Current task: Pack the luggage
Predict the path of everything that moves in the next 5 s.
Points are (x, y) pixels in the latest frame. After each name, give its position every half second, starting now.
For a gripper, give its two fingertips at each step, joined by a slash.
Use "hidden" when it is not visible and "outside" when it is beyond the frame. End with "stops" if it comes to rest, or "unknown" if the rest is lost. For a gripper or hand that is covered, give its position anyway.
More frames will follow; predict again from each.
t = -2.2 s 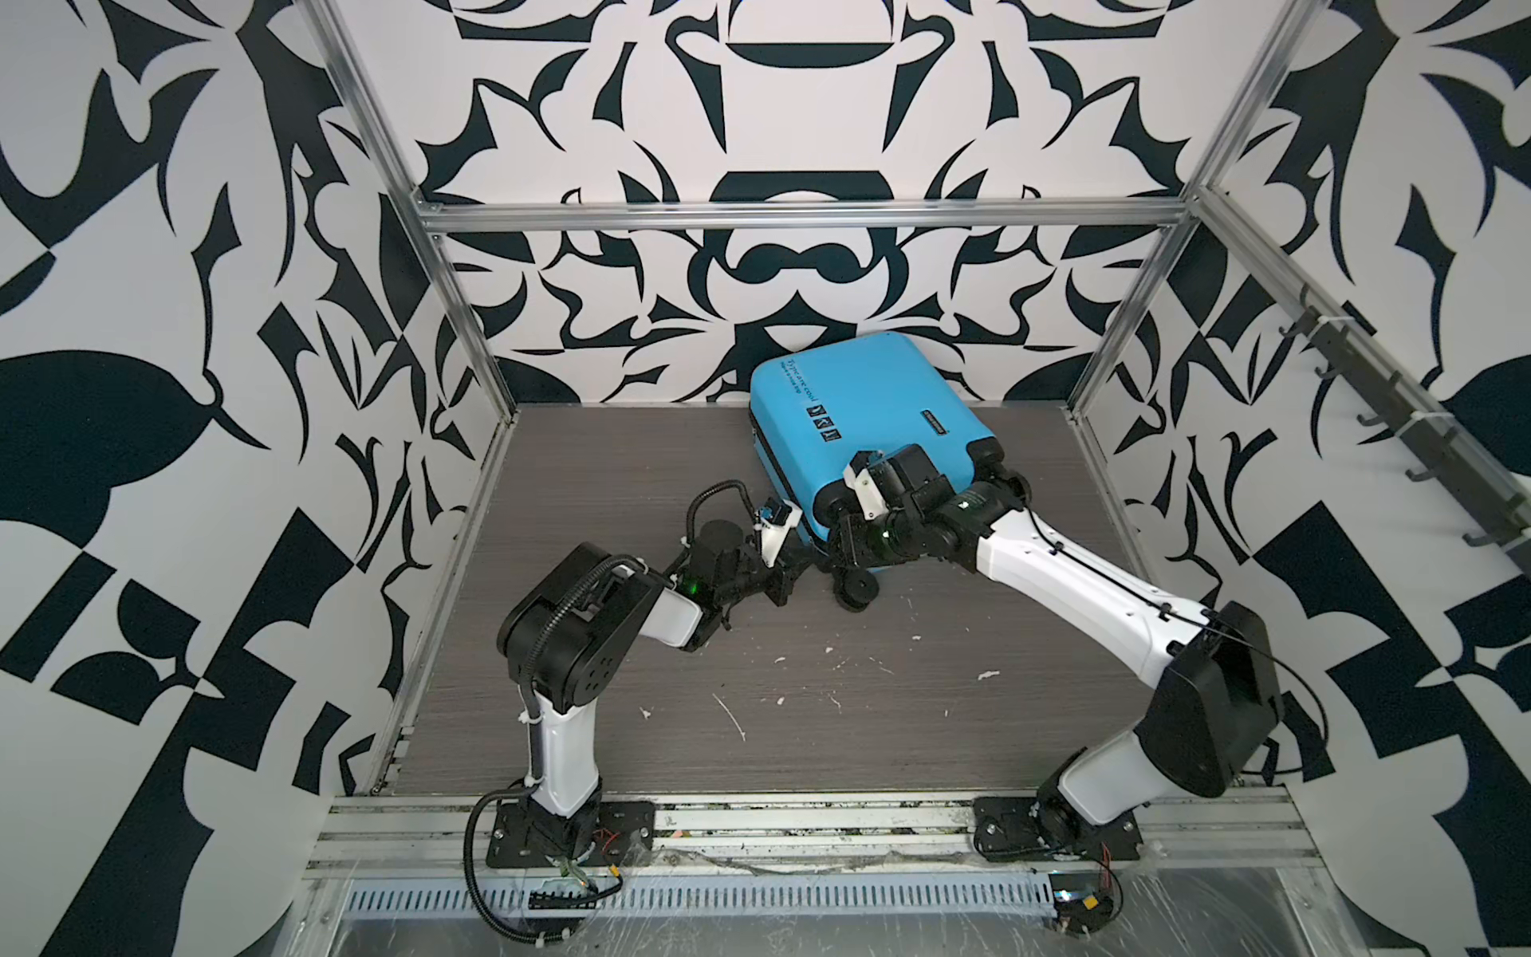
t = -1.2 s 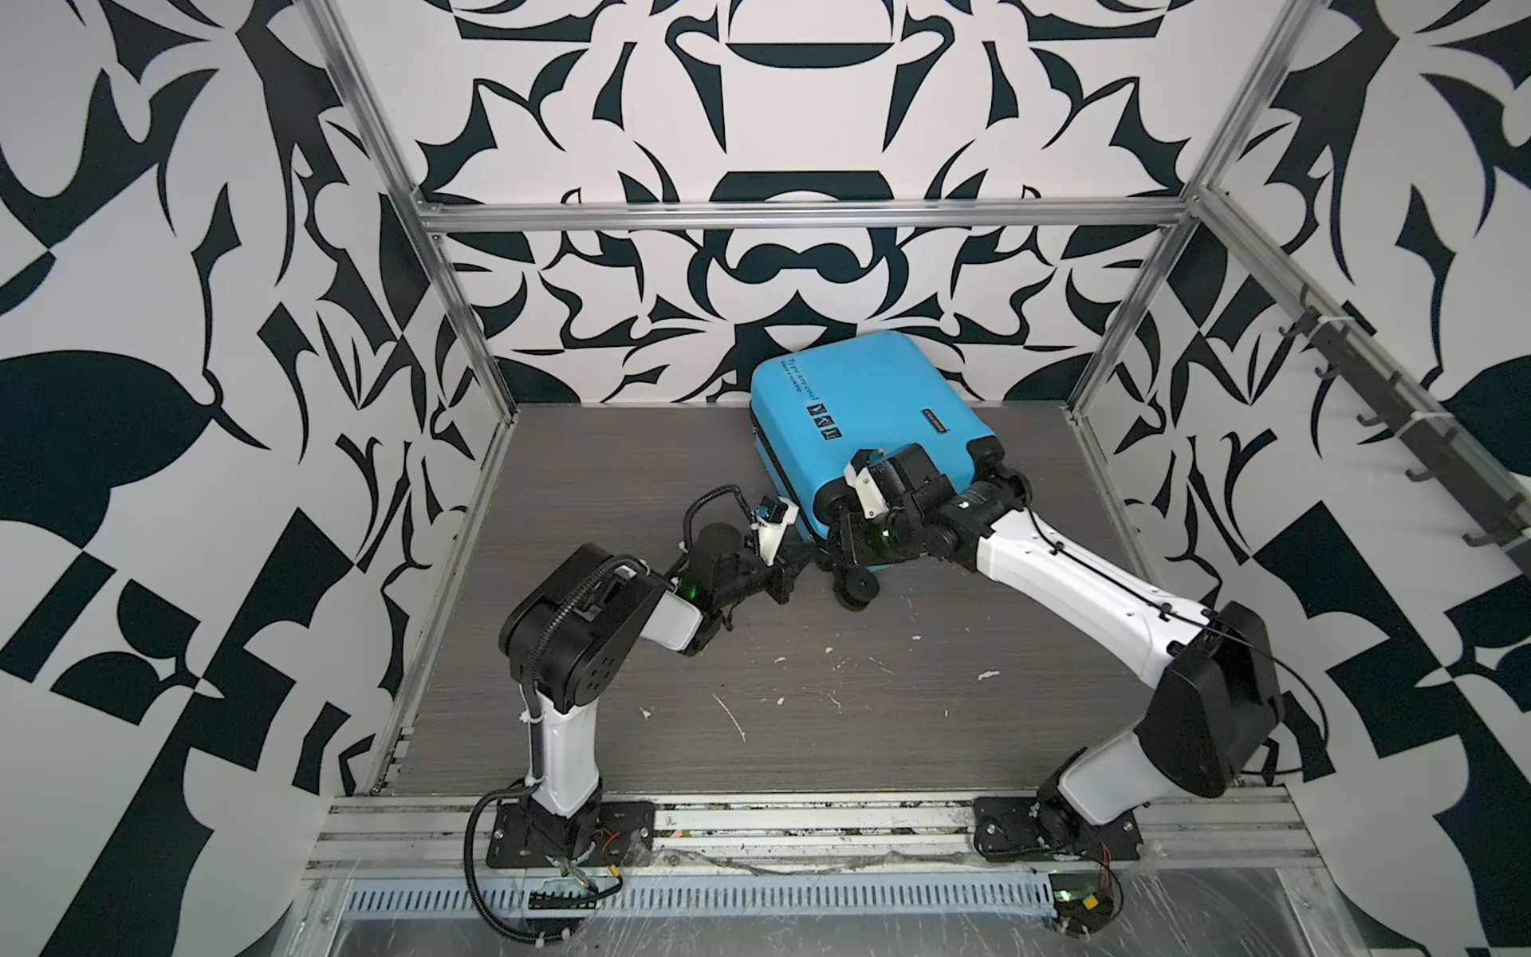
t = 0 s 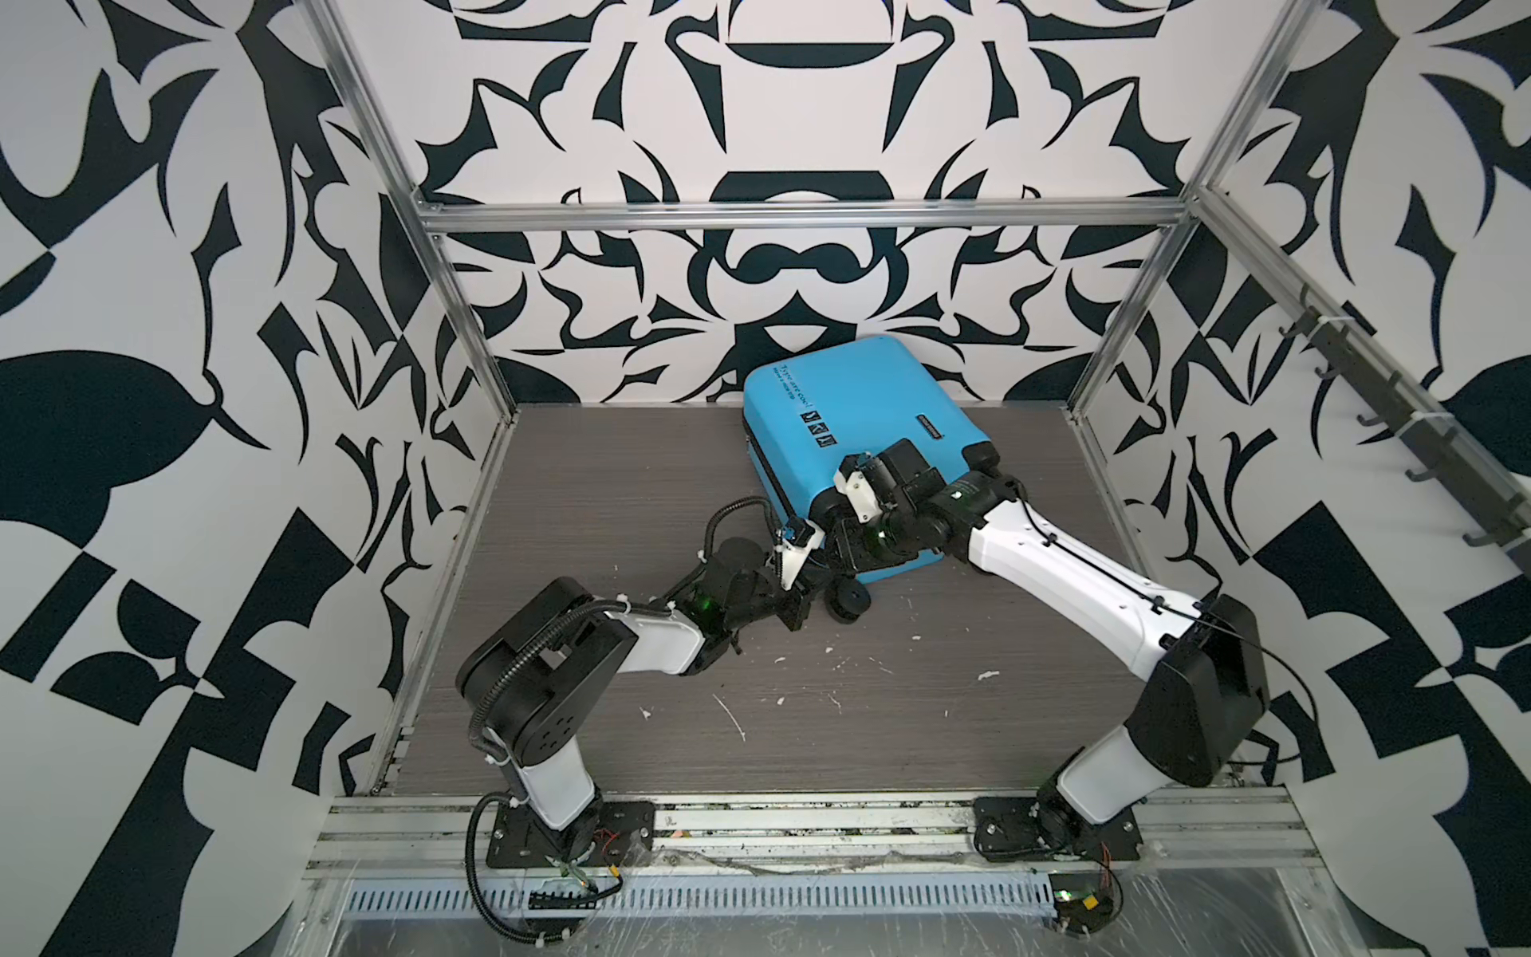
blue hard-shell suitcase: (864, 459) (864, 464) (864, 464) (864, 464) (863, 464) (858, 462) (848, 467) (840, 471) (850, 469) (820, 475) (805, 478)
left gripper: (828, 567)/(832, 574) (835, 574)/(840, 581) (835, 574)/(840, 581) (835, 574)/(840, 581) (834, 574)/(839, 581) (828, 573)/(833, 580) (833, 583)/(840, 590) (839, 594)/(846, 601) (840, 587)/(847, 595) (854, 590)/(861, 597) (860, 591)/(867, 598)
right gripper: (830, 526)/(842, 562) (840, 526)/(852, 562) (950, 469)/(950, 502) (993, 486)/(993, 517) (985, 491)/(985, 522) (978, 496)/(978, 527) (967, 504)/(969, 537) (960, 513)/(962, 549) (970, 514)/(968, 552) (917, 552)/(919, 590) (894, 561)/(897, 601)

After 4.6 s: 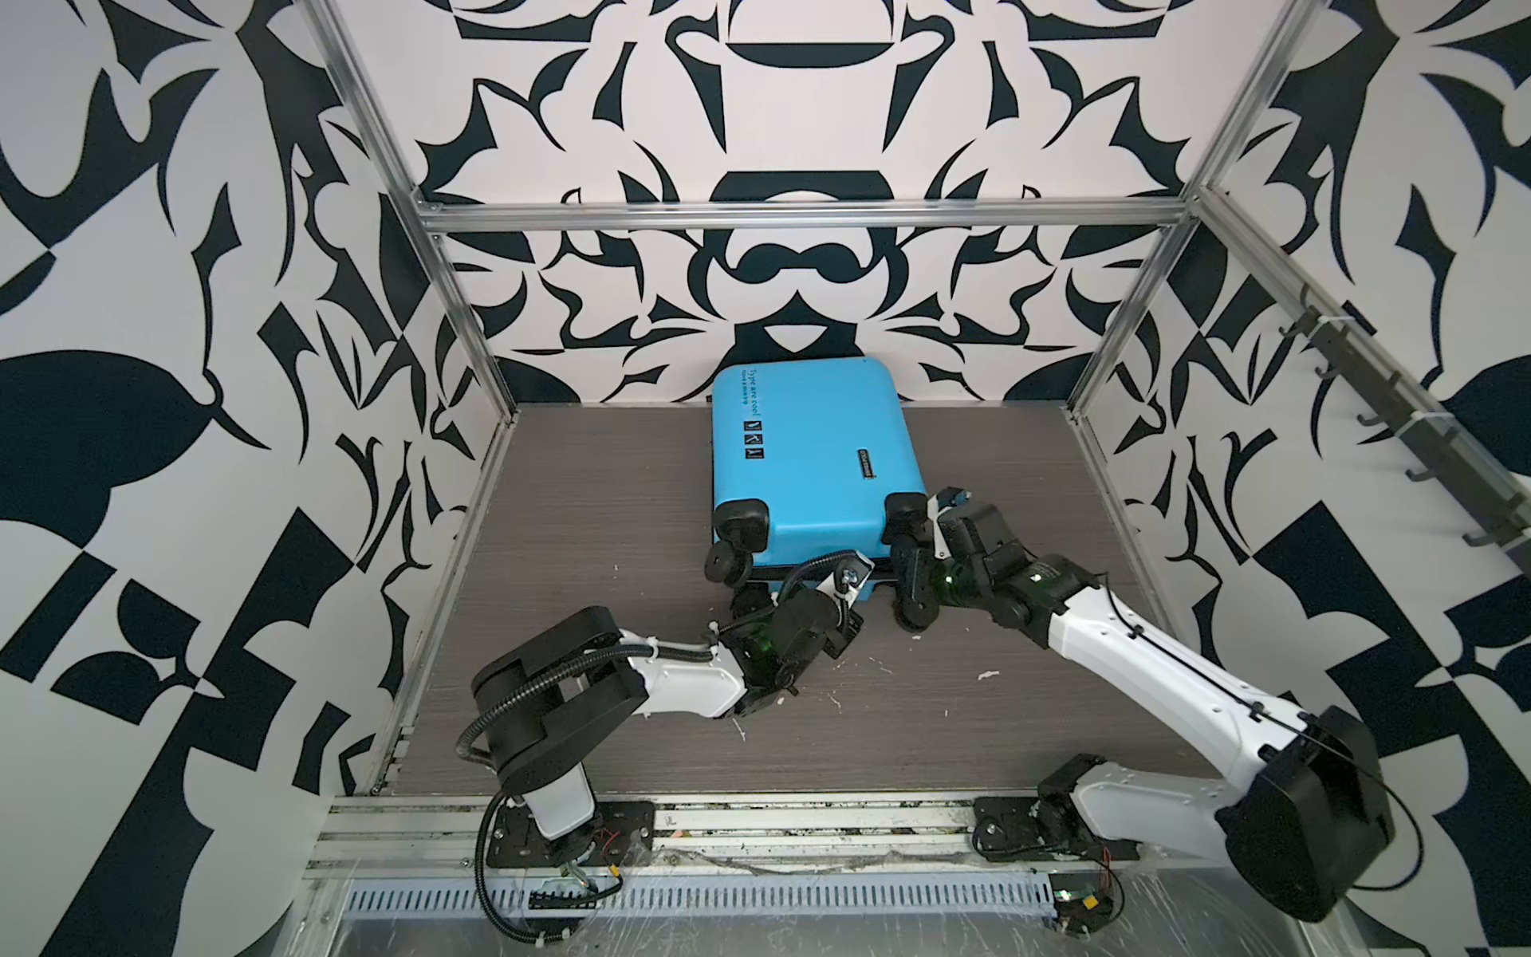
left gripper: (856, 591)/(864, 598) (861, 591)/(868, 598) (864, 596)/(871, 603) (871, 610)/(878, 620) (883, 641)/(892, 651) (880, 596)/(904, 617) (819, 571)/(832, 606) (723, 536)/(723, 582) stops
right gripper: (909, 557)/(911, 596) (892, 562)/(895, 602) (873, 567)/(878, 605) (876, 569)/(880, 608) (892, 567)/(897, 603) (938, 541)/(938, 562) (897, 592)/(901, 612) (870, 610)/(877, 633) stops

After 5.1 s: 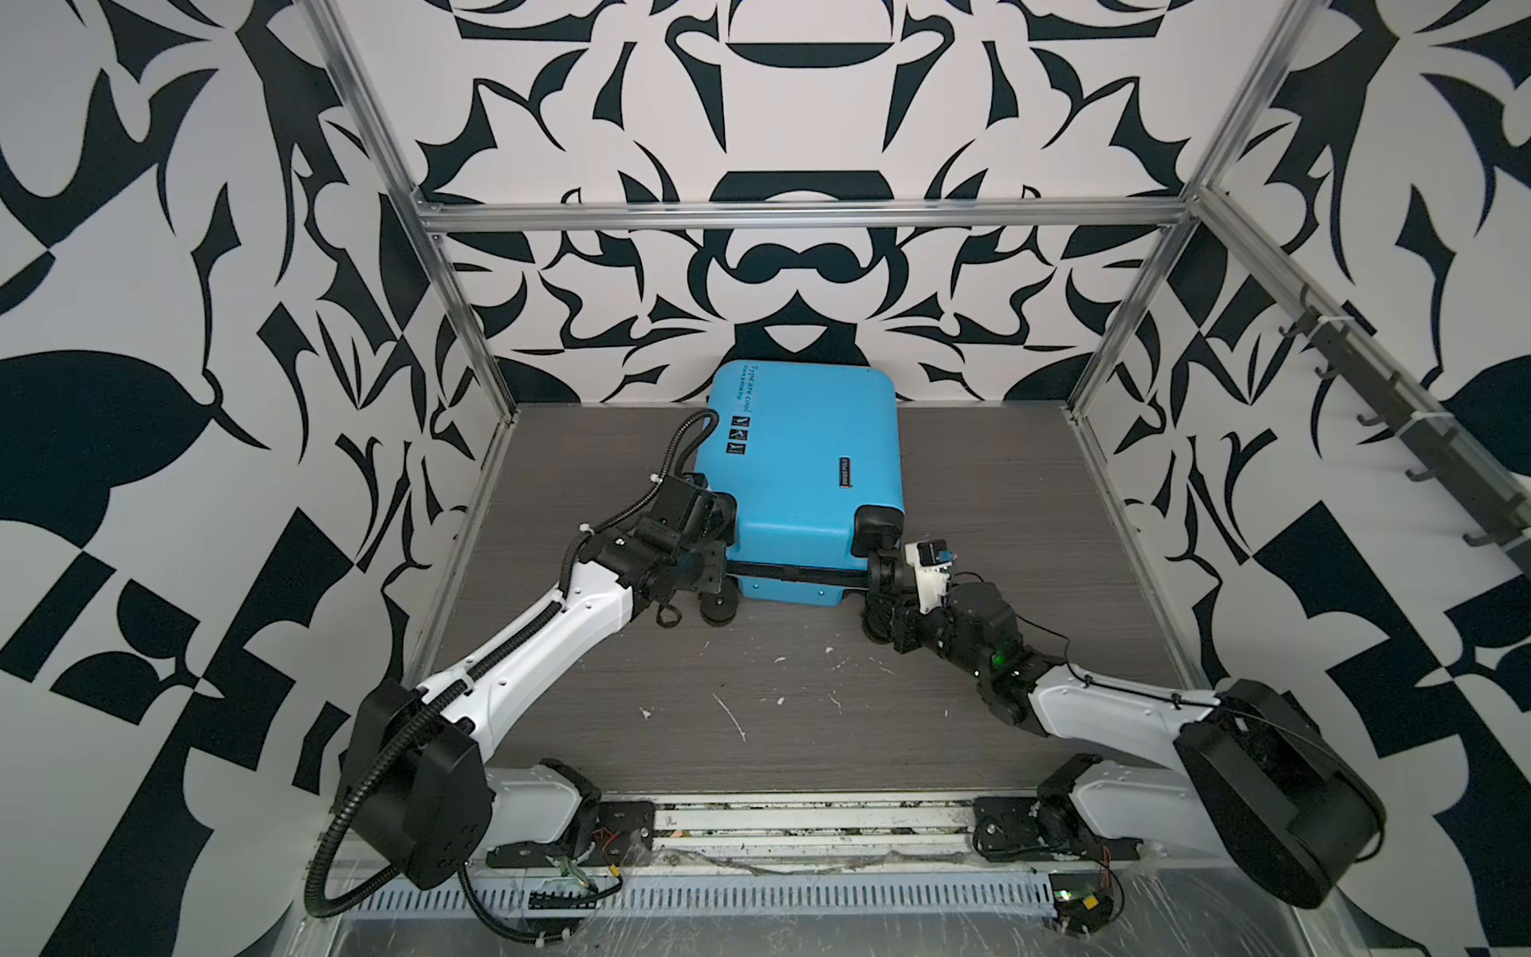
blue hard-shell suitcase: (799, 483) (797, 483) (797, 483) (797, 486) (791, 486) (785, 486) (781, 485) (778, 484) (769, 484) (755, 485) (746, 488)
left gripper: (722, 538)/(722, 579) (720, 543)/(720, 584) (720, 543)/(720, 584) (718, 545)/(718, 586) (711, 547)/(709, 587) (703, 548)/(701, 589) (714, 546)/(710, 589) (725, 544)/(718, 589) (777, 570)/(767, 619) (815, 586)/(806, 634) (809, 596)/(792, 644)
right gripper: (873, 601)/(878, 622) (866, 601)/(871, 620) (866, 601)/(871, 620) (871, 601)/(876, 620) (881, 580)/(885, 597) (892, 560)/(895, 574) (898, 566)/(902, 584) (903, 573)/(910, 594) (873, 594)/(879, 615) (833, 610)/(834, 632) (816, 621)/(820, 646)

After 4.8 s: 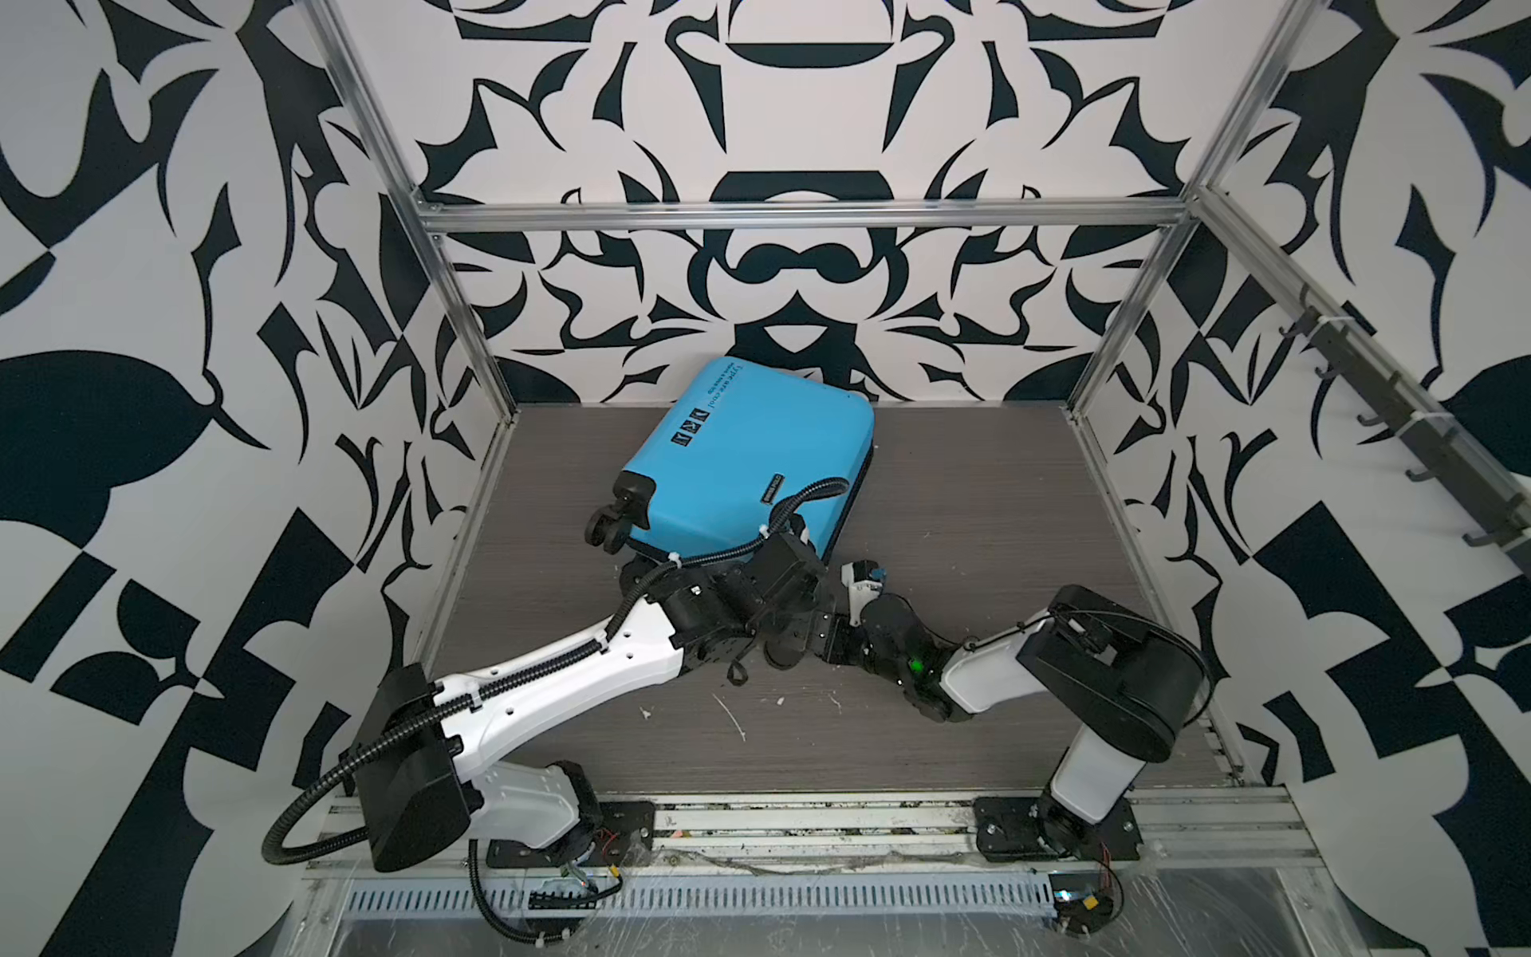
blue hard-shell suitcase: (746, 488) (746, 488) (746, 488) (741, 490) (734, 491) (727, 492) (722, 493) stops
left gripper: (809, 596)/(792, 644) (809, 596)/(792, 644) (809, 590)/(792, 636) (789, 594)/(775, 638) (775, 597)/(760, 640) (763, 599)/(747, 642) (756, 601)/(739, 644) stops
right gripper: (811, 622)/(811, 646) (823, 620)/(833, 646) (835, 604)/(849, 634) (826, 608)/(838, 626) (810, 604)/(820, 616) (794, 596)/(801, 606) (785, 591)/(789, 601) stops

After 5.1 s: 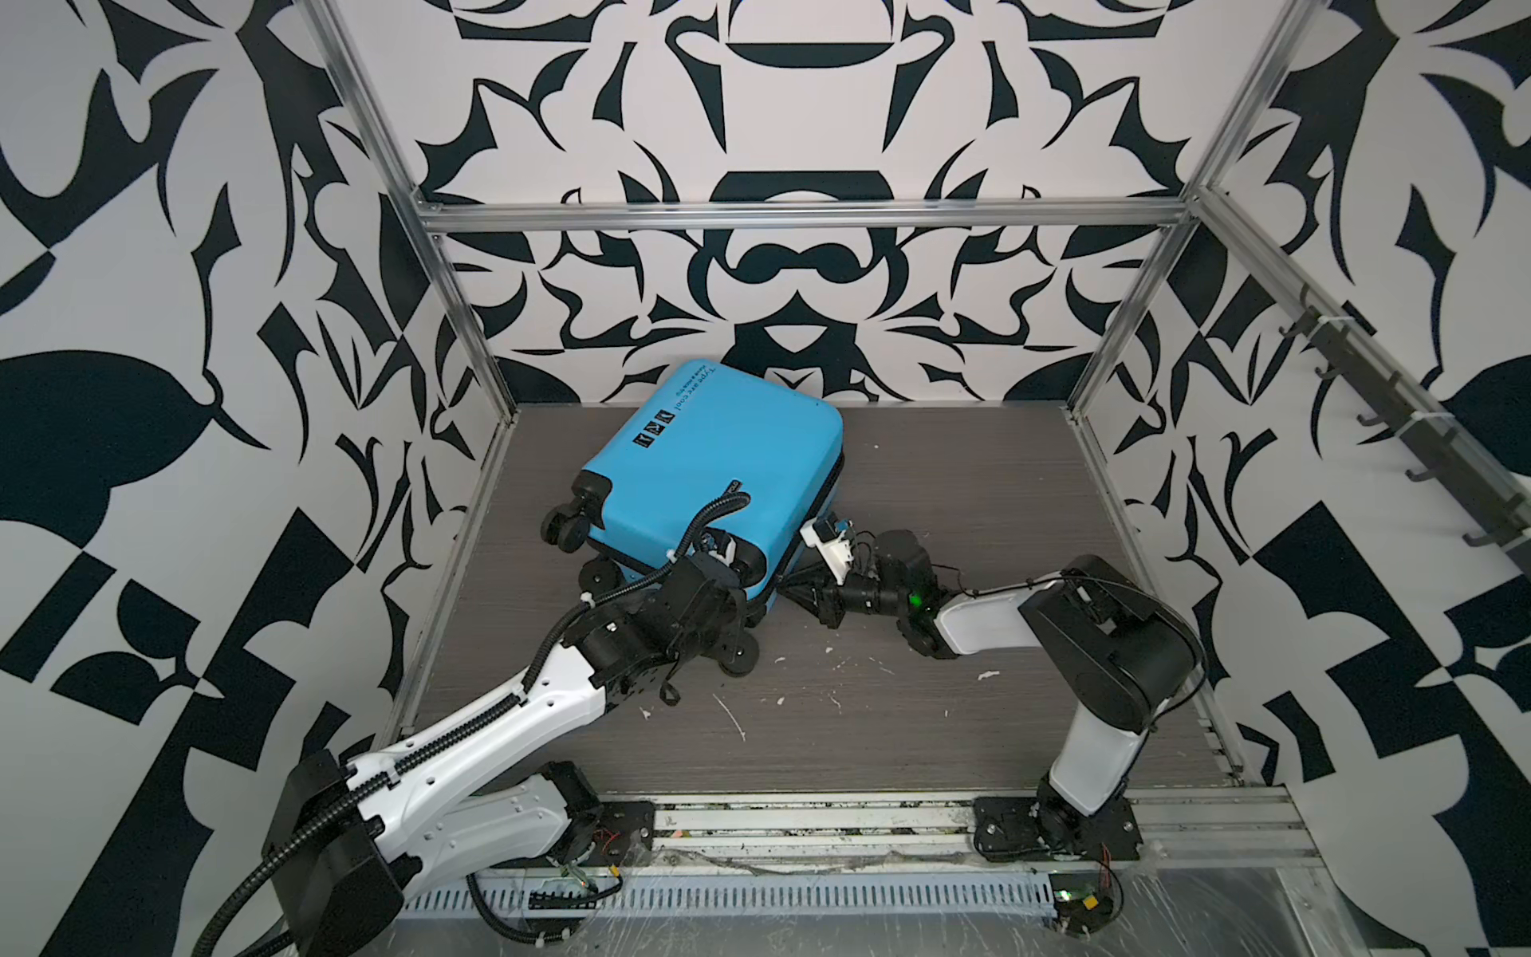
blue hard-shell suitcase: (711, 490) (711, 490) (705, 490) (706, 493) (712, 497) (740, 510) (734, 522) (727, 526) stops
left gripper: (749, 598)/(734, 641) (749, 598)/(734, 641) (747, 596)/(733, 639) (751, 599)/(736, 642) (762, 604)/(745, 648) (782, 632)/(761, 673) (760, 655)/(738, 698) (748, 659)/(726, 703) (736, 656)/(716, 701) (684, 588)/(683, 633) (647, 544)/(662, 577)
right gripper: (775, 581)/(780, 591) (775, 581)/(780, 591) (772, 580)/(776, 589) (783, 567)/(788, 577) (810, 542)/(815, 551) (863, 518)/(868, 527) (875, 504)/(880, 514) (900, 497)/(907, 512) (924, 488)/(934, 510) (901, 456)/(913, 480) (859, 446)/(871, 468)

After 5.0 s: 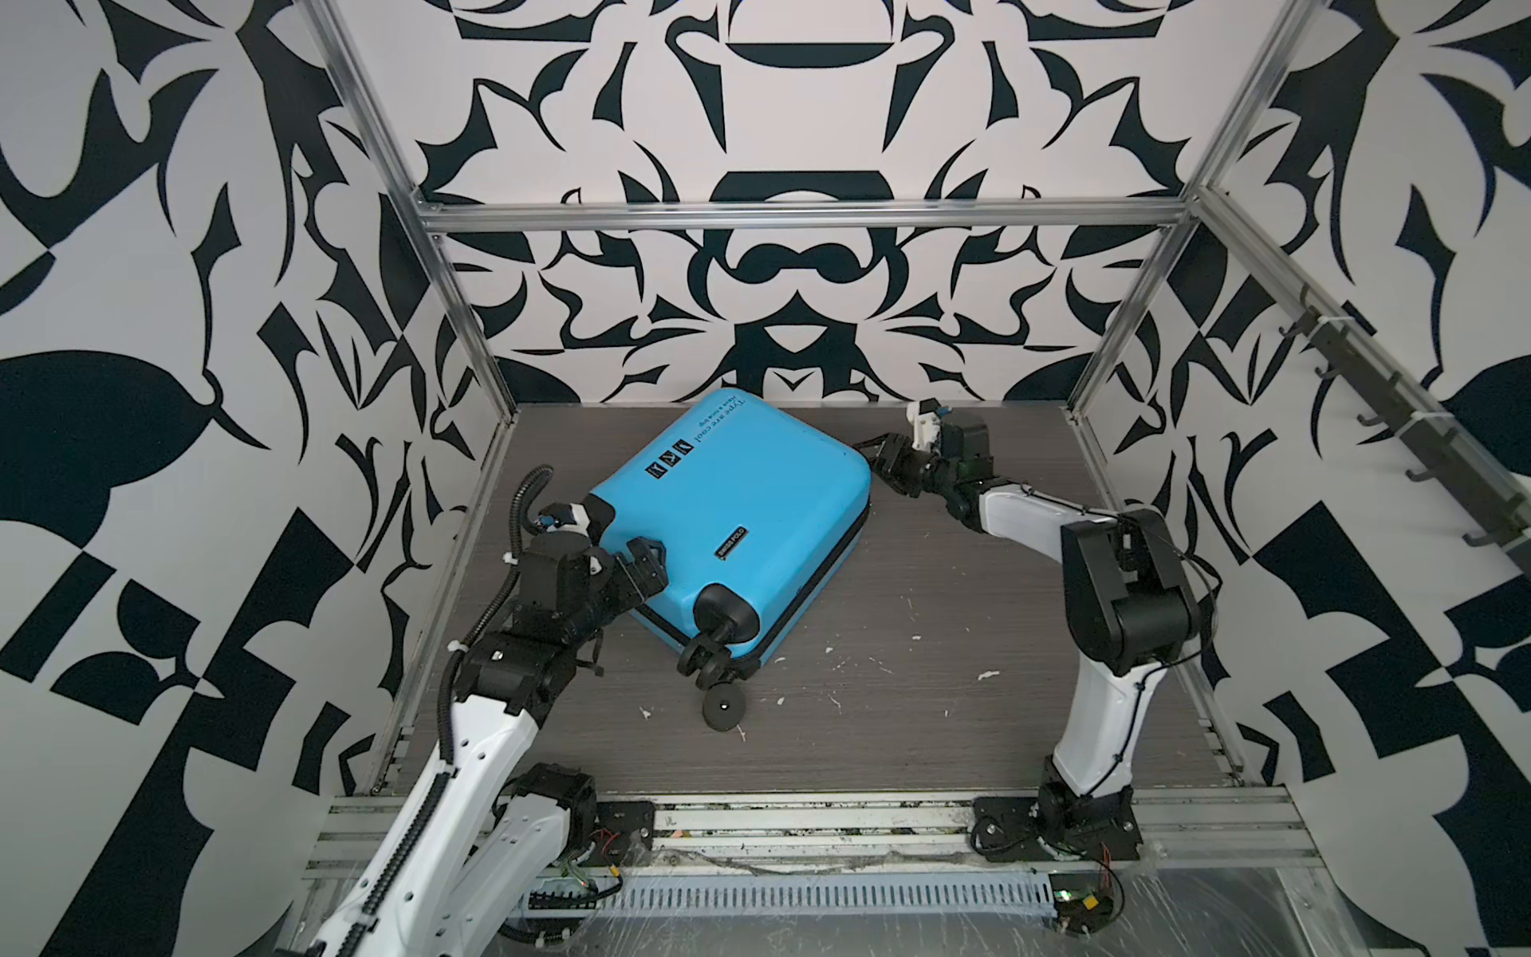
blue hard-shell suitcase: (722, 529) (715, 529) (706, 526) (744, 532) (798, 538) (832, 541) (832, 541) (836, 532) (846, 509) stops
left gripper: (648, 545)/(663, 579) (636, 517)/(651, 553) (627, 486)/(641, 519) (665, 448)/(671, 475) (723, 420)/(729, 446) (735, 403)/(741, 435) (736, 504)/(727, 542) (761, 544)/(756, 577) (775, 487)/(773, 519) (773, 500)/(765, 534) (783, 606)/(764, 639)
right gripper: (859, 445)/(871, 467) (864, 464)/(873, 488) (856, 505)/(866, 529) (868, 589)/(870, 610) (894, 597)/(902, 628) (915, 551)/(931, 594) (941, 478)/(958, 512) (950, 464)/(972, 497) (950, 457)/(973, 491) (969, 464)/(990, 498) (972, 551)/(997, 580)

